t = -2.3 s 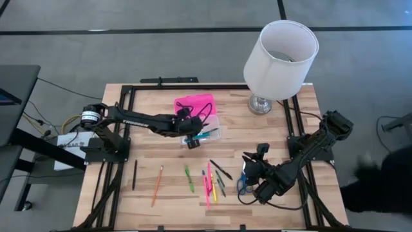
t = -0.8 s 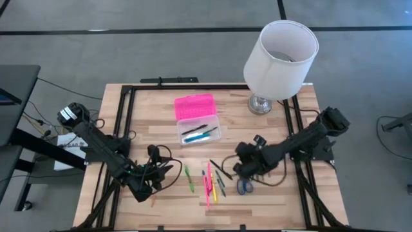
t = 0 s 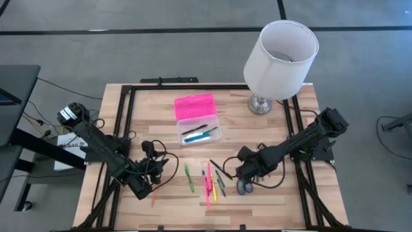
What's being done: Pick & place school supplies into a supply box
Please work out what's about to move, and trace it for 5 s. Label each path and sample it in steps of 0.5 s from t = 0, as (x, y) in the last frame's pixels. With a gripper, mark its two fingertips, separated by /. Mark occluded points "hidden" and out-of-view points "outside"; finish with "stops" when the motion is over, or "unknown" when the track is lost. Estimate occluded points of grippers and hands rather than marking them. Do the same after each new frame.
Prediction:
blue-handled scissors: (245, 179) (245, 179) (245, 179) (245, 179) (244, 179) (243, 179) (242, 180) (241, 177) (240, 172) (232, 161) (212, 134)
robot's right gripper: (247, 164)/(249, 162) (247, 174)/(250, 172) (239, 184)/(242, 181) (239, 190)/(241, 188) (242, 190)/(248, 185) (242, 194)/(248, 188) (246, 190)/(249, 187) (246, 187)/(248, 186) (248, 181)/(250, 179) (238, 163)/(240, 160) (222, 139)/(222, 136)

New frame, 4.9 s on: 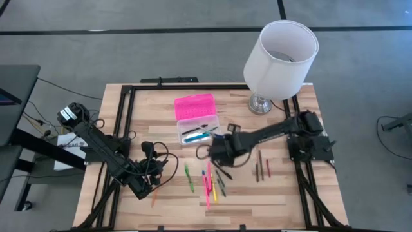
blue-handled scissors: (216, 137) (200, 124) (201, 130) stops
robot's right gripper: (226, 143)/(227, 140) (211, 130)/(211, 127) (210, 131)/(210, 129) (211, 130)/(211, 127) (213, 131)/(213, 129) (213, 131)/(213, 129) (213, 132)/(212, 127) (212, 132)/(212, 126) (212, 131)/(213, 126) (232, 147)/(235, 143) (249, 159)/(253, 155)

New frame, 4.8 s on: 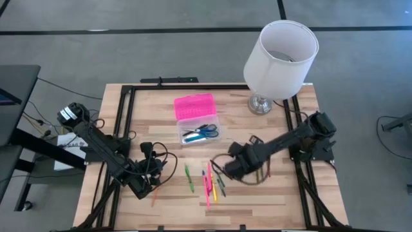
robot's left gripper: (165, 154)/(167, 161) (164, 157)/(166, 164) (139, 159)/(143, 164) (131, 161)/(136, 166) (133, 167)/(138, 171) (131, 169)/(137, 173) (132, 171)/(137, 175) (133, 175)/(137, 178) (137, 178)/(138, 179) (145, 177)/(146, 179) (147, 175)/(147, 177)
robot's right gripper: (242, 155)/(245, 151) (253, 165)/(257, 161) (248, 163)/(253, 159) (248, 163)/(252, 159) stops

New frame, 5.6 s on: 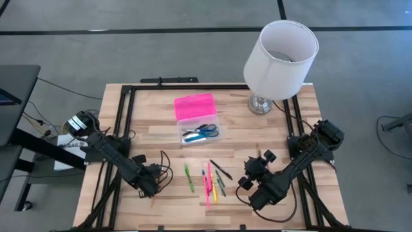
robot's left gripper: (148, 175)/(148, 177) (153, 170)/(153, 172) (156, 164)/(157, 166) (160, 158)/(160, 159) (163, 159)/(164, 160) (176, 149)/(176, 150) (196, 133)/(196, 135) (197, 130)/(197, 131) (198, 129)/(198, 130) (197, 126)/(198, 130) (192, 139)/(192, 144)

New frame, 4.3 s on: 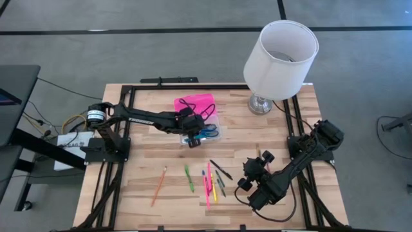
tan wooden pencil: (259, 158) (259, 158) (259, 158) (259, 158) (259, 158) (259, 158) (259, 158) (259, 158) (259, 158) (258, 158) (244, 158)
robot's left gripper: (198, 127)/(198, 129) (196, 130)/(197, 135) (185, 144)/(185, 150) (171, 148)/(171, 154) (166, 147)/(166, 153) stops
robot's right gripper: (244, 163)/(248, 159) (244, 163)/(247, 159) (241, 166)/(245, 162) (249, 172)/(253, 169) (250, 164)/(254, 161) (238, 172)/(242, 168) (256, 165)/(260, 163) (259, 168)/(263, 166) (260, 167)/(265, 165) (260, 168)/(264, 166) (260, 169)/(263, 168)

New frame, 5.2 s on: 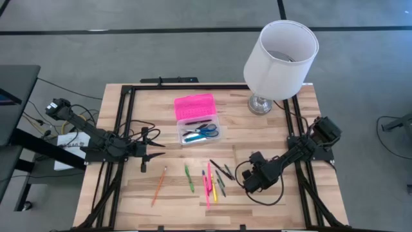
robot's right gripper: (261, 169)/(261, 169) (261, 172)/(261, 171) (251, 184)/(251, 184) (247, 186)/(248, 185) (247, 185)/(247, 184) (247, 182)/(247, 182) (246, 182)/(247, 182) (247, 184)/(248, 183) (247, 182)/(247, 182) (244, 174)/(244, 174) (241, 166)/(241, 166)

